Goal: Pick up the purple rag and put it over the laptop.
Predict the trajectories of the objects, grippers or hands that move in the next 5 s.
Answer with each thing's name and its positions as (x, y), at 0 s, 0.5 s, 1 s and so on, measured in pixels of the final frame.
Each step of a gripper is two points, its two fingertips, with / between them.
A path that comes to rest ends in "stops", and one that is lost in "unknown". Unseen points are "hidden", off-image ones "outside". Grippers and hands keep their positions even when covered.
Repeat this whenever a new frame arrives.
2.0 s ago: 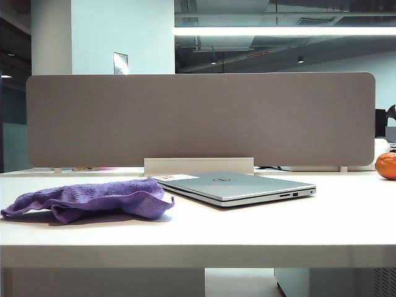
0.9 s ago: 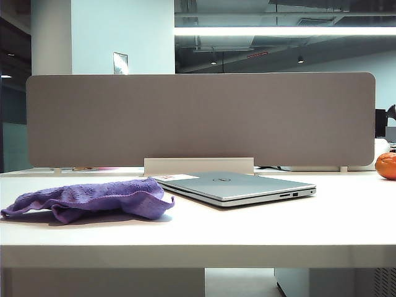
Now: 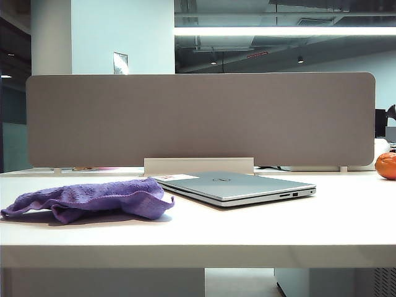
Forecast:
purple rag: (91, 200) (91, 200) (91, 200) (91, 200) (91, 200) (91, 200) (91, 200) (90, 198) (122, 161) (160, 113) (202, 122)
robot's left gripper: outside outside outside (38, 100)/(39, 100) (62, 139)/(78, 136) (70, 164)/(109, 164) (57, 199)/(97, 200) (71, 206)/(78, 206) (104, 158)/(105, 158) (150, 102)/(151, 102) (192, 116)/(193, 116)

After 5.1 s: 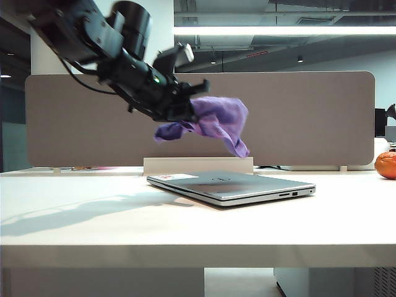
purple rag: (207, 123) (216, 144) (219, 159) (221, 165) (220, 167) (219, 170) stops
robot's left gripper: (194, 118)/(195, 118) (206, 143)/(207, 143) (200, 150)/(213, 148) (196, 150)/(225, 146) (194, 137)/(226, 132) (193, 117)/(225, 108) (199, 95)/(204, 93) (177, 67)/(178, 67) (160, 34)/(161, 34) outside outside

